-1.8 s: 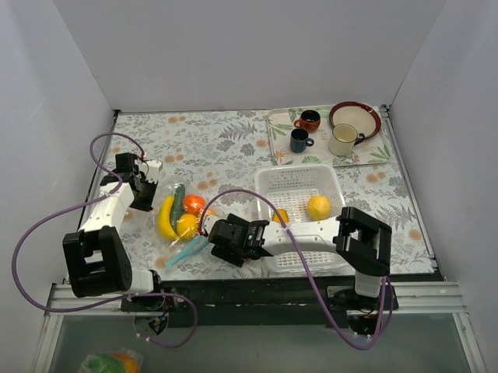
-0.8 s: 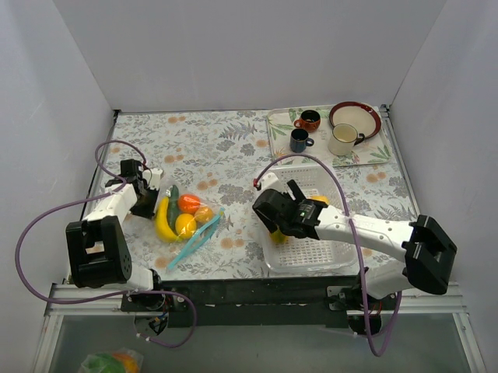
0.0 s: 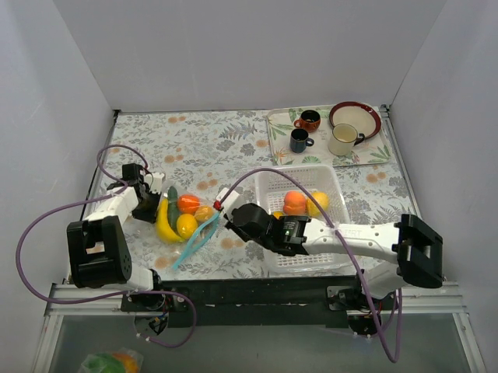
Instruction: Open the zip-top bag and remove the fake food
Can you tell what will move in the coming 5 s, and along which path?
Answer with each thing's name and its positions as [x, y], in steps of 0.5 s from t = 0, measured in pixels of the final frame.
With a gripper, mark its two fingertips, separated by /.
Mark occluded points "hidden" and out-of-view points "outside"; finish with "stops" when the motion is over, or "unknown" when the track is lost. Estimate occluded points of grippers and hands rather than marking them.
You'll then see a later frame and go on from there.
clear zip-top bag with blue seal: [185, 224] [184, 224] [179, 222] [176, 221] [182, 223] [184, 223] [185, 223] [184, 223] [182, 222] [179, 219] [177, 217]
smooth yellow fake fruit: [187, 225] [187, 226] [188, 222] hidden [215, 221] hidden hidden [302, 221] hidden hidden [302, 221]
fake banana: [165, 221] [166, 223] [168, 224] [170, 227] stops
fake orange: [188, 204] [188, 204] [186, 200] [185, 198] [189, 200] [190, 200] [191, 200] [191, 200] [189, 200] [183, 194] [178, 193]
robot's right gripper: [235, 220]/[235, 220] [204, 240]/[204, 240] [187, 240]/[199, 219] [185, 234]/[198, 215] [209, 236]/[219, 220] [263, 200]/[282, 194] [258, 201]/[280, 191] [219, 229]/[219, 229] [204, 225]/[206, 223] [191, 222]/[208, 205] [187, 216]/[204, 200]

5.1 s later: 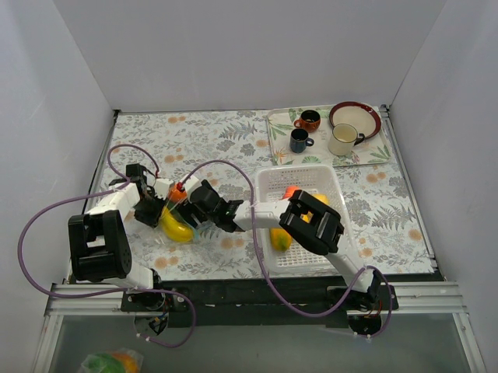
small yellow-orange fake fruit: hidden hidden [241, 200] hidden [274, 205] [279, 210] stops
fake banana: [174, 226] [177, 227] [177, 227] [177, 227] [177, 225] [176, 224] [173, 226] [173, 228] [173, 229] [176, 230] [188, 232]
fake orange: [177, 193] [180, 195] [179, 194] [179, 194] [180, 193] [180, 193] [185, 197] [191, 203] stops
yellow-green fake mango: [281, 235] [281, 235] [281, 235] [282, 242] stops
robot's left gripper: [156, 227]/[157, 227] [157, 228]/[158, 229] [155, 226]/[156, 227] [155, 225]/[156, 226] [156, 223]/[157, 223] [156, 220]/[156, 221] [156, 221]/[156, 221] [161, 221]/[162, 222] [166, 226]/[167, 226] [166, 230]/[167, 231] [164, 227]/[165, 227]
robot's right gripper: [187, 216]/[203, 200] [199, 218]/[209, 208] [230, 215]/[242, 205] [258, 211]/[282, 200] [223, 229]/[234, 214] [205, 231]/[212, 217] [191, 246]/[201, 223] [178, 248]/[186, 225] [178, 245]/[188, 224] [184, 243]/[187, 234] [202, 250]/[205, 241]

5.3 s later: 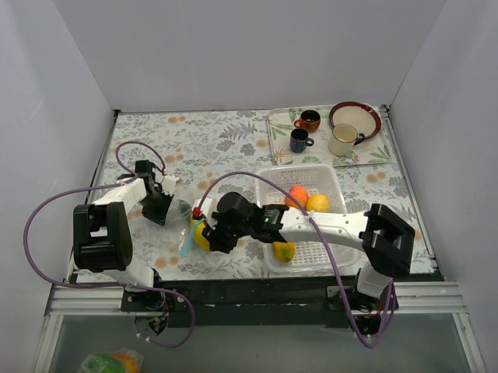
fake banana: [202, 233] [232, 220] [299, 221] [312, 216] [323, 230] [325, 237] stops
fake orange: hidden [198, 212] [198, 212] [198, 212] [197, 212] [195, 212] hidden hidden [204, 211] [227, 204] [257, 195]
green fake cucumber: [188, 211] [181, 222] [181, 222] [181, 222] [181, 222] [180, 222] [179, 219] stops
robot's right gripper: [210, 248]/[213, 239] [243, 246]/[245, 236] [282, 210]/[295, 202] [251, 206]/[264, 193] [216, 235]/[222, 225] [198, 235]/[208, 219] [189, 219]/[206, 200] [188, 218]/[204, 199] [194, 217]/[206, 203] [209, 225]/[221, 209] [275, 205]/[295, 200]

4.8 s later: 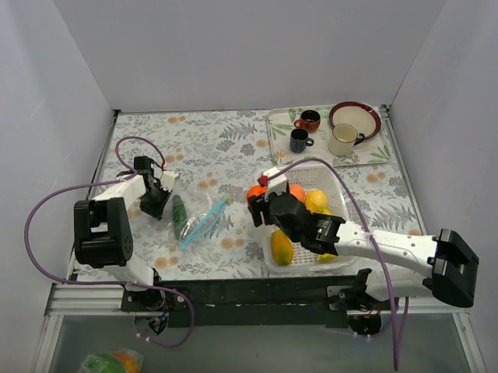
fake orange: [257, 195] hidden [291, 213] [291, 213] [291, 213] [291, 213] [291, 213] [291, 213] [291, 213] hidden hidden
robot's left gripper: [160, 218]/[161, 219] [160, 218]/[161, 219] [160, 218]/[161, 218] [160, 218]/[161, 218] [160, 218]/[161, 218] [160, 218]/[161, 218] [160, 218]/[161, 218] [160, 218]/[161, 218] [164, 219]/[165, 219] [172, 223]/[172, 223] [177, 228]/[177, 228]
robot's right gripper: [251, 205]/[270, 196] [276, 209]/[302, 199] [229, 219]/[229, 219] [201, 218]/[201, 218] [205, 224]/[205, 224] [209, 219]/[209, 219] [215, 225]/[215, 225] [207, 228]/[211, 223] [187, 232]/[201, 215] [175, 226]/[191, 208] [175, 227]/[191, 209]

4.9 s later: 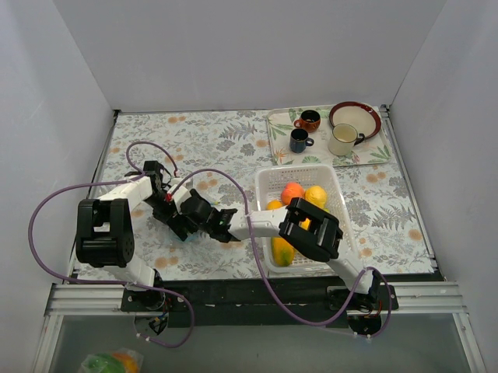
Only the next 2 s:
clear zip-top bag with blue seal: [182, 221] [183, 221] [193, 225] [195, 225] [198, 217]
green fake cucumber: hidden hidden [200, 213] [202, 212] [244, 198]
robot's right gripper: [175, 227]/[191, 209] [183, 227]/[198, 212] [214, 228]/[221, 221] [216, 225]/[223, 218] [262, 219]/[271, 212]

